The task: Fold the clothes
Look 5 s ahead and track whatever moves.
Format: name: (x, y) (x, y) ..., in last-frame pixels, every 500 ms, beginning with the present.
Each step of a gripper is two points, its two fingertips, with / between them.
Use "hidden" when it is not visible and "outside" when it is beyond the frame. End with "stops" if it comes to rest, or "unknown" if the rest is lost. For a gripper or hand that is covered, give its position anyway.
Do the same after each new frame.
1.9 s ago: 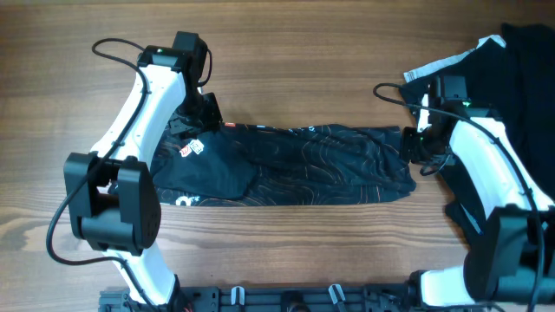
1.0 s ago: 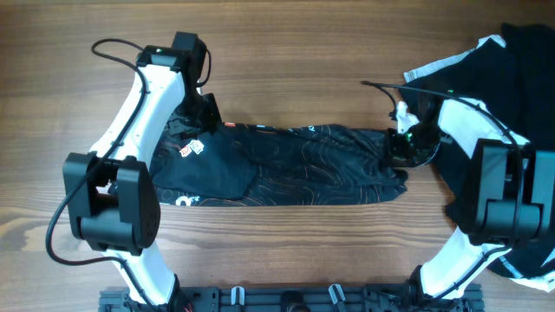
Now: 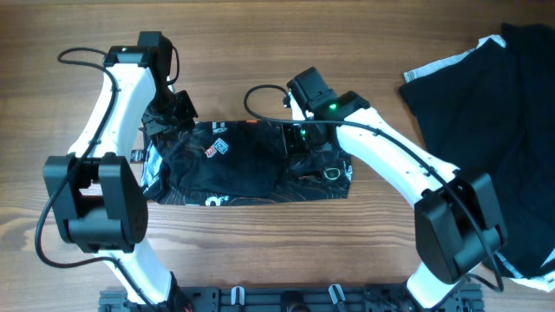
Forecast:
robot's left gripper: (178, 136)/(189, 132) (177, 136)/(189, 132) (177, 136)/(189, 131) (177, 136)/(189, 131) (177, 136)/(189, 131) (177, 135)/(189, 130) (177, 135)/(190, 130) (168, 139)/(188, 132) (137, 162)/(167, 151) (165, 165)/(165, 165) (111, 150)/(111, 150)
robot's right gripper: (287, 147)/(288, 147) (292, 149)/(309, 146) (258, 178)/(272, 174) (285, 163)/(302, 158) (265, 192)/(266, 191) (270, 165)/(286, 158) (265, 185)/(265, 184) (272, 159)/(285, 154) (285, 154)/(302, 149) (289, 153)/(306, 149) (335, 130)/(353, 130)

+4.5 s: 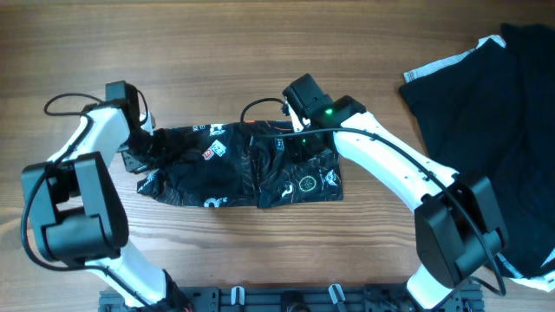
robot's left gripper: (165, 165)/(165, 165) (111, 150)/(111, 150) (237, 153)/(237, 153) (264, 156)/(266, 156) (170, 118)/(178, 113) (150, 120)/(158, 114) (150, 121)/(158, 115) (149, 122)/(159, 114) (148, 123)/(160, 114) (184, 122)/(212, 114) (207, 140)/(234, 137)
robot's right gripper: (289, 153)/(306, 149) (335, 130)/(353, 130) (336, 131)/(354, 131) (336, 132)/(354, 132) (250, 155)/(274, 134) (261, 143)/(261, 143) (275, 138)/(297, 131) (256, 158)/(258, 157) (278, 178)/(288, 175) (311, 161)/(328, 160) (316, 159)/(334, 158)

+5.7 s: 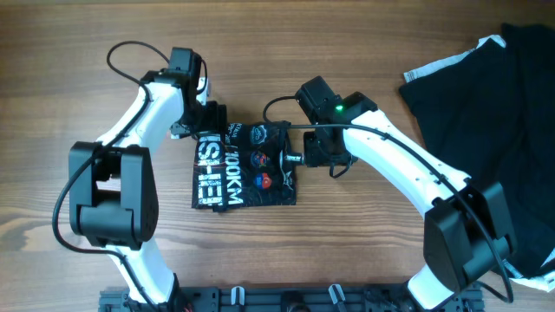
black printed jersey: (245, 166) (227, 152) (101, 129) (61, 139) stops
robot's left gripper: (192, 131)/(224, 129) (194, 125)/(195, 125) (13, 140)/(18, 129) (24, 129)/(48, 93) (179, 147)/(220, 140) (141, 143)/(191, 135) (133, 174)/(182, 165) (133, 175)/(182, 166) (133, 176)/(182, 166) (133, 176)/(182, 166) (131, 190)/(178, 181)
robot's right gripper: (315, 158)/(334, 157) (316, 160)/(336, 159) (315, 158)/(334, 157) (293, 127)/(328, 132) (349, 133)/(387, 142) (371, 145)/(416, 144) (375, 176)/(420, 172) (380, 176)/(427, 166) (373, 168)/(420, 157) stops

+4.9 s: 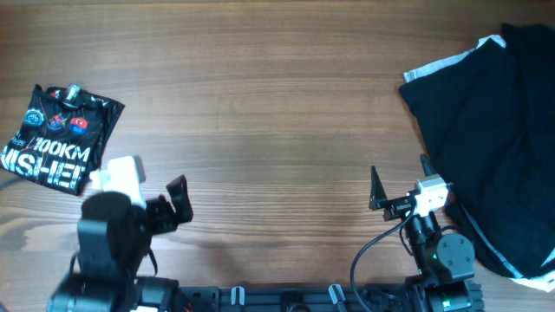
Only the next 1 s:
robot's left gripper: (132, 186)/(181, 177) (141, 168)/(184, 162) (147, 167)/(189, 163)

